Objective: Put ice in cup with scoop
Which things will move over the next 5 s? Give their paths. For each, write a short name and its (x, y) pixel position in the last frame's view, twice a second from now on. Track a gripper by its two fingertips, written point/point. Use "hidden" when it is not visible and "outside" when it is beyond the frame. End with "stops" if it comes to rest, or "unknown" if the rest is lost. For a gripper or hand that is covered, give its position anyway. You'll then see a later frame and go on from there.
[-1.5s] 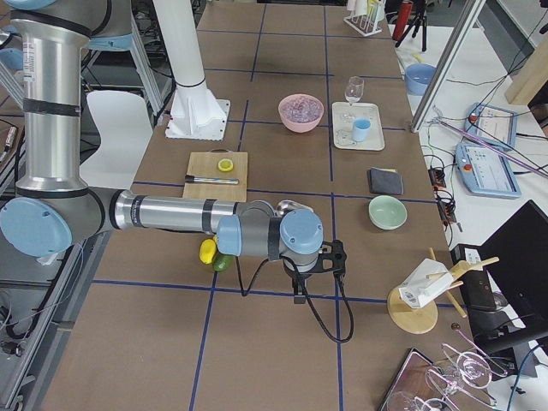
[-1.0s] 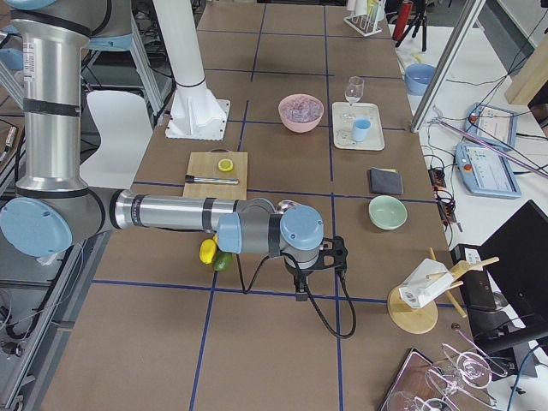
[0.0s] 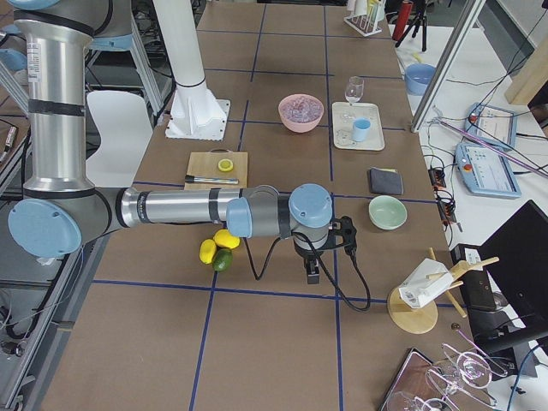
metal scoop: hidden hidden hidden (291, 212) (291, 212) (291, 212) (291, 212) (291, 212) (297, 204) (308, 189) (319, 174)
robot's left gripper: outside (325, 19)/(312, 23) (325, 38)/(309, 40) (325, 44)/(309, 47) (324, 47)/(308, 49) (322, 49)/(306, 51) (319, 53)/(303, 55) stops
robot's right gripper: (307, 246)/(310, 277) (311, 232)/(315, 262) (310, 199)/(310, 226) (298, 180)/(296, 203) (276, 188)/(276, 210) (266, 194)/(263, 214) (267, 199)/(264, 216) (267, 203)/(264, 216) (264, 208)/(263, 212) (272, 199)/(271, 203) (291, 170)/(290, 176)

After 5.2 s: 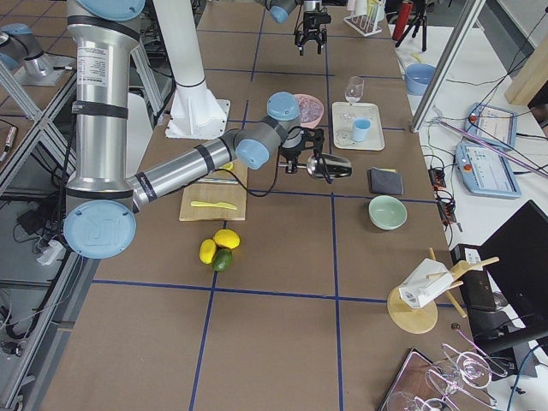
metal scoop: (325, 167) (326, 163) (328, 160) (325, 157) (320, 151) (314, 143) (309, 135) (304, 123) (301, 113) (302, 111) (306, 108)
robot's left gripper: (318, 54)/(302, 56) (318, 54)/(302, 56) (318, 55)/(302, 56) (319, 56)/(302, 57) (321, 62)/(303, 64) (312, 73)/(295, 74) (304, 83)/(287, 84) (301, 94)/(284, 94) (304, 98)/(286, 98) stops
robot's right gripper: (295, 165)/(294, 170) (296, 175)/(297, 179) (300, 172)/(303, 175) (301, 172)/(305, 175) (311, 165)/(316, 167) (312, 158)/(318, 159) (303, 152)/(309, 153) (300, 140)/(305, 140) (297, 132)/(302, 133) (296, 123)/(302, 124) (302, 117)/(308, 117)

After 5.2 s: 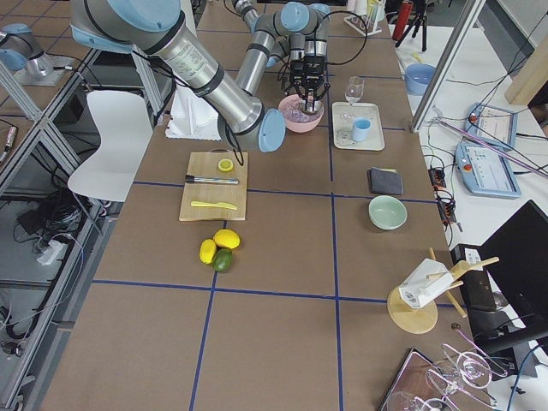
metal scoop: (308, 107) (306, 109) (304, 110) (301, 112) (302, 113) (302, 113) (303, 113) (304, 114) stops
robot's right gripper: (306, 112)/(311, 112) (303, 111)/(309, 111) (302, 114)/(307, 114) (301, 115)/(307, 115) (300, 116)/(306, 117) (302, 118)/(307, 118) (303, 119)/(308, 119) (302, 120)/(307, 120) (303, 125)/(308, 125) (304, 133)/(309, 133) (305, 136)/(310, 135)

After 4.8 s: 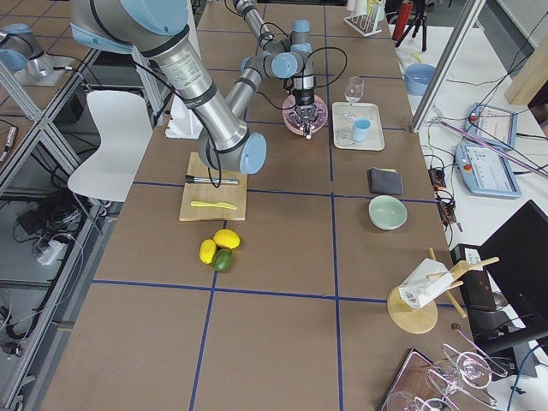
metal scoop: (306, 118) (306, 118) (306, 116) (308, 114) (309, 111) (318, 111) (332, 113) (343, 120) (350, 125) (348, 124) (345, 121)
robot's left gripper: (308, 99)/(290, 99) (308, 99)/(290, 99) (309, 98)/(291, 99) (309, 98)/(292, 98) (310, 97)/(292, 98) (315, 90)/(298, 92) (330, 69)/(315, 73) (343, 38)/(329, 46) (348, 14)/(336, 24) (348, 4)/(338, 15) (348, 2)/(338, 12)
robot's right gripper: (305, 136)/(310, 135) (306, 136)/(310, 135) (304, 135)/(309, 135) (305, 133)/(309, 133) (306, 129)/(311, 128) (315, 123)/(320, 123) (326, 125)/(331, 126) (328, 134)/(332, 137) (331, 140)/(335, 142) (327, 134)/(331, 137) (325, 128)/(328, 130)

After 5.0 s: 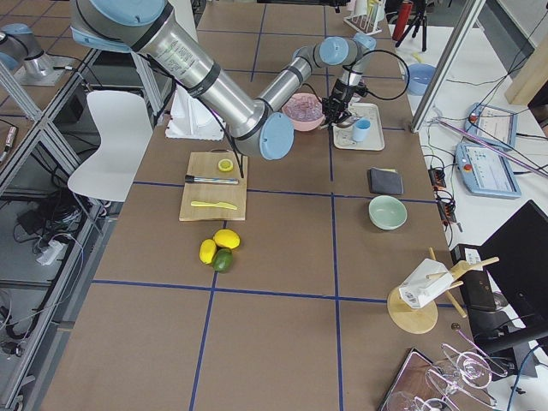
robot's right gripper: (325, 128)/(328, 131) (325, 125)/(328, 127) (325, 121)/(328, 124) (325, 117)/(328, 120) (325, 116)/(328, 119) (326, 113)/(329, 115) (325, 112)/(328, 114) (323, 112)/(327, 114) (323, 107)/(327, 109) (323, 104)/(327, 106) (322, 109)/(325, 111)

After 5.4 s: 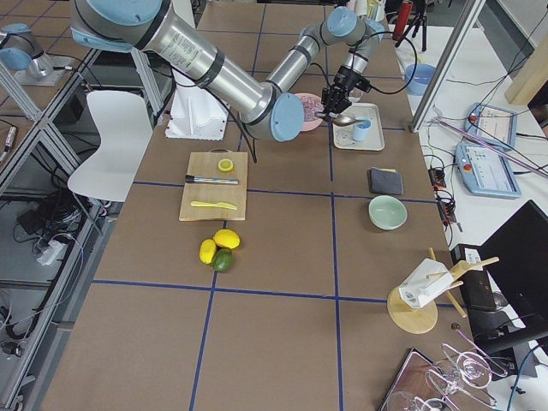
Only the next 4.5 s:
metal scoop: (344, 121) (337, 138) (330, 157) (319, 180) (308, 200) (302, 204) (296, 208) (294, 210) stops
robot's right gripper: (321, 119)/(325, 121) (306, 136)/(310, 138) (299, 159)/(301, 162) (284, 184)/(285, 188) (277, 204)/(277, 209) (267, 206)/(267, 210) (266, 207)/(266, 211) (265, 208)/(265, 214) (270, 198)/(269, 217) (301, 194)/(300, 216)

